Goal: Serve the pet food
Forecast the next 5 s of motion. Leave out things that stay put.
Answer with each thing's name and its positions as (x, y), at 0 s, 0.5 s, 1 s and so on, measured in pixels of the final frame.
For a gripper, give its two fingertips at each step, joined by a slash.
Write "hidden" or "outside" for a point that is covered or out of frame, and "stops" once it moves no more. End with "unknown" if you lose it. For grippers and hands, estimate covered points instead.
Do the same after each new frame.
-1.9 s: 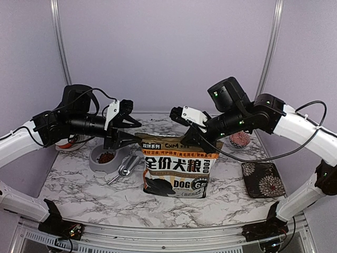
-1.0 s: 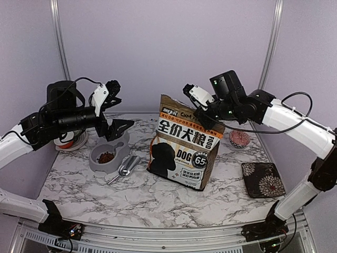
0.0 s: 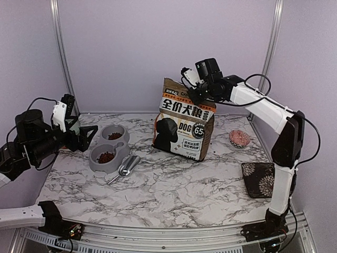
brown dog food bag: (185, 121) (193, 113) (211, 108) stops
robot's left gripper: (77, 118)/(97, 128) (75, 125)/(95, 132) (74, 126)/(93, 133) (68, 131)/(89, 135) (69, 134)/(90, 138) (67, 132)/(89, 136) (61, 135)/(82, 134) (60, 145)/(80, 142) (58, 145)/(76, 142) (61, 143)/(79, 140) (63, 140)/(80, 137)
robot's right gripper: (193, 93)/(194, 93) (203, 87)/(204, 87) (222, 84)/(222, 84) (224, 84)/(224, 84) (223, 59)/(231, 58) (215, 59)/(231, 57) (230, 75)/(250, 73) (241, 115)/(261, 115) (242, 140)/(262, 141) (247, 141)/(266, 143) (247, 141)/(266, 142)

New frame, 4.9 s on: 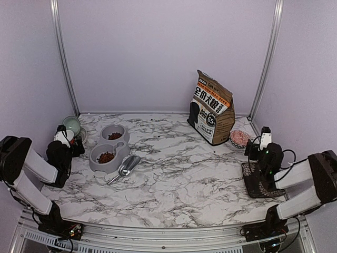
robot's right gripper: (249, 140)/(267, 142) (244, 139)/(263, 139) stops

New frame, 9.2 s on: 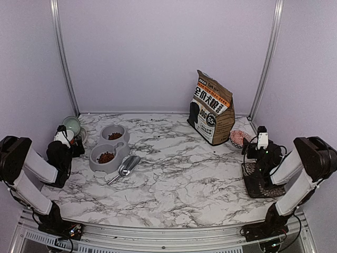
grey double pet bowl: (110, 149) (111, 148) (112, 148) (113, 147) (115, 147) (116, 147) (117, 146) (118, 146) (119, 145) stops
metal scoop: (126, 168) (126, 169) (127, 169) (127, 170) (128, 170) (128, 171) (129, 171) (129, 172) stops

